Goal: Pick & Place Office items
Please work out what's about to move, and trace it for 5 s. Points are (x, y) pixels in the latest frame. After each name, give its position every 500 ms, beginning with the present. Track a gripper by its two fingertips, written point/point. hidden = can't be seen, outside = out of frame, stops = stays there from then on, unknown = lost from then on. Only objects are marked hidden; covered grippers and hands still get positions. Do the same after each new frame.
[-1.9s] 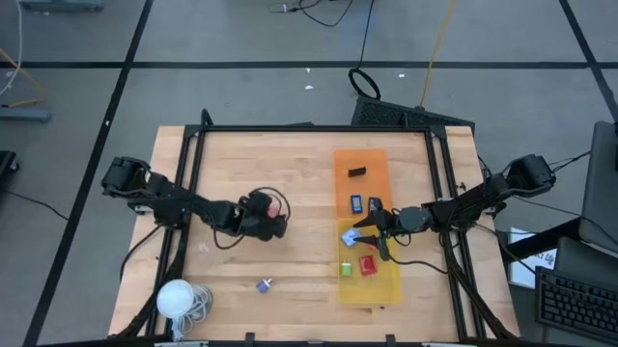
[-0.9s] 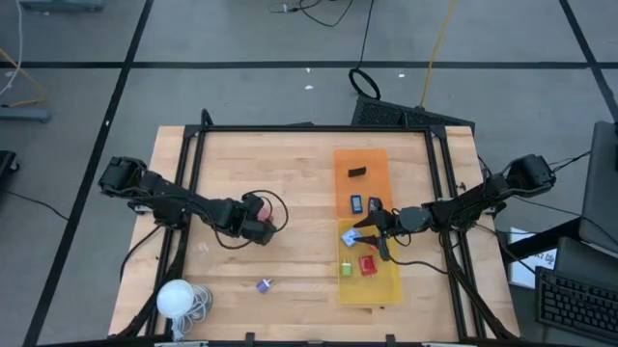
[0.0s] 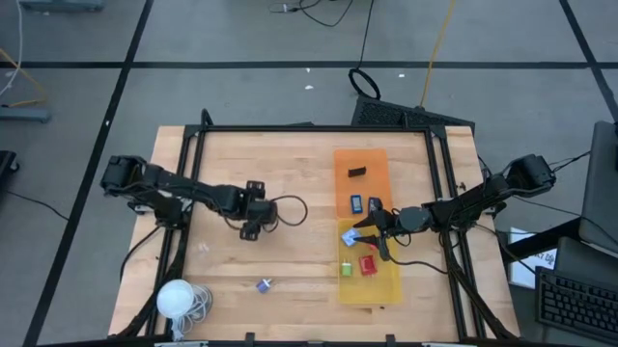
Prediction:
red wall charger: hidden (269, 213) (269, 213) (270, 215) (281, 216) (310, 217) (320, 210) (322, 217) stops
robot's left gripper: (263, 200)/(260, 220) (262, 205)/(258, 223) (263, 210)/(259, 227) (263, 212)/(264, 225) (272, 215)/(274, 226) (314, 215)/(312, 229) (322, 204)/(322, 219) (324, 213)/(324, 228) (328, 214)/(328, 230) stops
robot's right gripper: (353, 238)/(352, 228) (353, 238)/(352, 228) (353, 238)/(352, 228) (353, 238)/(352, 228) (352, 236)/(351, 226) (348, 220)/(349, 206) (328, 224)/(329, 200) (318, 228)/(319, 205) (318, 228)/(318, 213) stops

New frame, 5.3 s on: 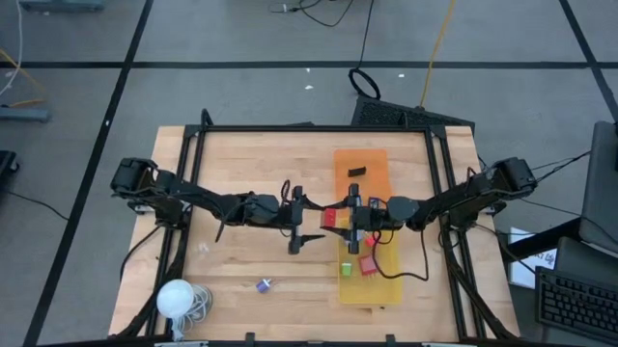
red wall charger: (328, 217) (349, 219) (362, 255) (372, 276) (377, 285) stops
robot's left gripper: (327, 211)/(326, 235) (304, 199)/(302, 224) (281, 179)/(285, 201) stops
robot's right gripper: (320, 224)/(321, 209) (340, 227)/(340, 212) (356, 265)/(352, 251) (368, 286)/(365, 273) (376, 295)/(372, 280) (374, 293)/(369, 276) (355, 274)/(350, 258) (340, 241)/(338, 226) (355, 228)/(353, 216) (373, 218)/(372, 207) (383, 210)/(382, 200)

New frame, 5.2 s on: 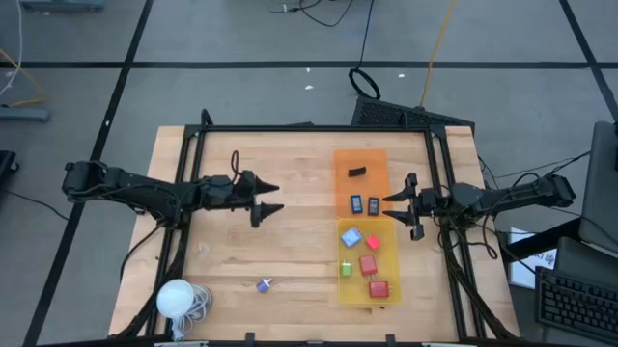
purple and white wall charger: (264, 285) (264, 285) hidden hidden hidden hidden hidden (333, 229) (342, 233) (343, 225) (343, 225)
robot's left gripper: (280, 189)/(285, 205) (281, 236)/(280, 259) (254, 267)/(263, 287) (253, 270)/(265, 288) (255, 275)/(263, 291) (270, 274)/(272, 282) (306, 251)/(307, 259) (336, 226)/(337, 235) (345, 230)/(345, 239) (346, 221)/(347, 230) (347, 221)/(347, 231)
robot's right gripper: (384, 210)/(383, 200) (384, 210)/(383, 200) (385, 209)/(384, 199) (385, 209)/(384, 199) (385, 209)/(384, 199) (384, 210)/(383, 200) (379, 211)/(378, 201) (370, 214)/(369, 204) (367, 214)/(366, 204) (351, 232)/(347, 211) (339, 233)/(337, 216)

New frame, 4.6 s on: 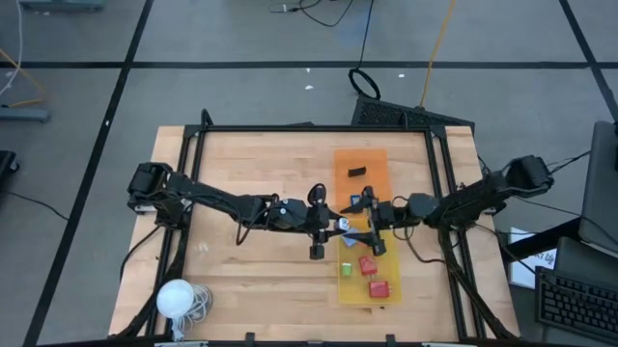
purple and white wall charger: (343, 224) (343, 225) (344, 222) (346, 219) (345, 221) (345, 221) (347, 224) (348, 228) (354, 233) (366, 240) (364, 246)
robot's left gripper: (346, 221)/(347, 230) (347, 221)/(347, 231) (348, 217)/(348, 227) (350, 215)/(350, 225) (348, 217)/(349, 227) (349, 216)/(350, 227) (348, 216)/(349, 227) (341, 209)/(342, 224) (331, 208)/(333, 230) (320, 203)/(322, 222) (296, 187)/(301, 206)
robot's right gripper: (344, 234)/(341, 213) (339, 232)/(337, 217) (340, 228)/(338, 212) (343, 225)/(344, 209) (345, 224)/(344, 209) (342, 225)/(342, 214) (341, 221)/(341, 221) (344, 221)/(344, 221) (351, 237)/(351, 237) (363, 240)/(363, 240) (362, 245)/(362, 245)

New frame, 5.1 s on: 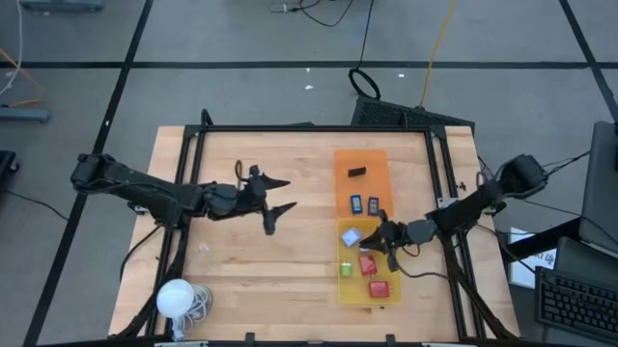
robot's left gripper: (292, 184)/(297, 203) (284, 185)/(289, 203) (272, 189)/(276, 208) (252, 183)/(257, 200) (245, 184)/(249, 199) (240, 184)/(245, 200) (234, 173)/(242, 187) (243, 184)/(246, 198) (247, 190)/(248, 205) stops
robot's right gripper: (359, 246)/(359, 246) (358, 248)/(356, 239) (375, 236)/(373, 227) (390, 229)/(387, 220) (388, 218)/(387, 209) (390, 198)/(392, 189) stops

